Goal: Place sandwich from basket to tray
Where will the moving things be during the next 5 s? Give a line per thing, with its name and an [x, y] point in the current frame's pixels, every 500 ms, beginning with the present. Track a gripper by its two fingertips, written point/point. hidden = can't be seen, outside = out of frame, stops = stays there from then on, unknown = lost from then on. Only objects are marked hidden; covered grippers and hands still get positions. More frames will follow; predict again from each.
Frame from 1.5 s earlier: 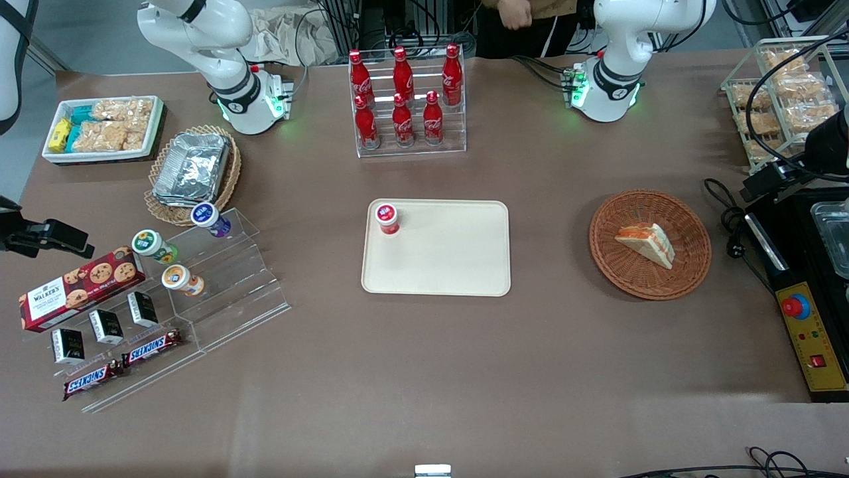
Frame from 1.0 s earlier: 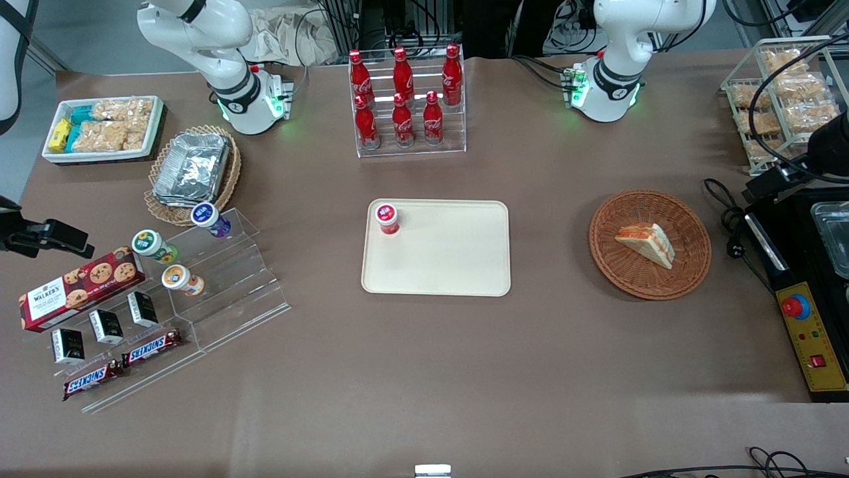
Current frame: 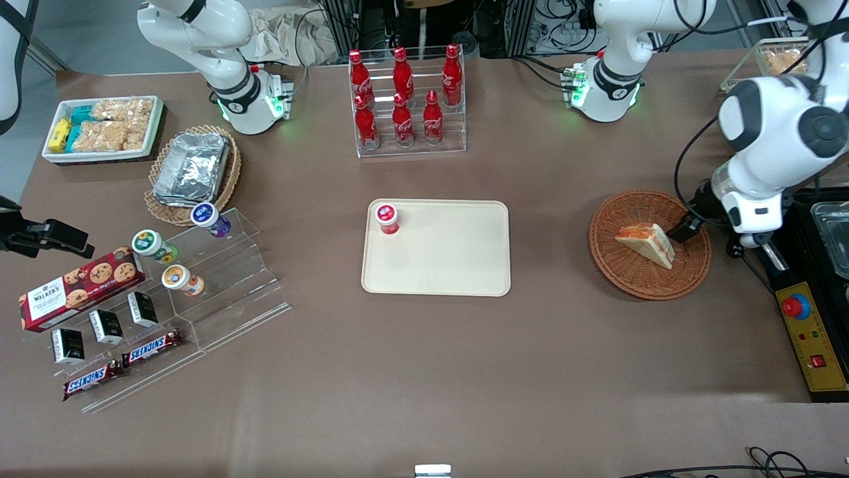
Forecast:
wrapped triangular sandwich: [646, 243] [646, 243] [646, 243] [651, 239] [673, 221] [670, 196] [592, 204] [553, 220] [514, 237] [490, 247] [490, 247]
gripper: [673, 236]/[693, 207] [655, 254]/[669, 226] [646, 254]/[657, 234] [646, 250]/[652, 240] [680, 221]/[686, 215] [670, 195]/[680, 191] [565, 189]/[576, 187] [488, 225]/[497, 225] [486, 236]/[494, 236] [479, 241]/[497, 241] [481, 241]/[519, 237]

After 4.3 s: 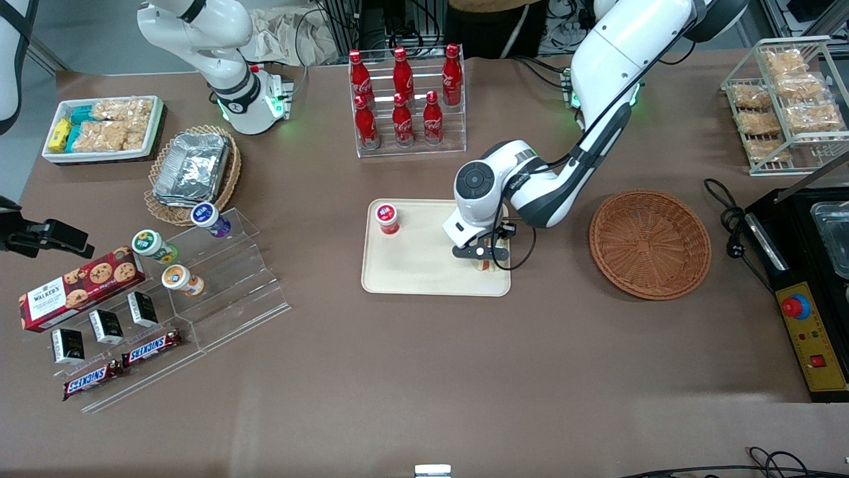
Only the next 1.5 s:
gripper: [485, 239]/[493, 239] [474, 243]/[507, 242] [507, 243]/[549, 232] [638, 207]/[680, 181]

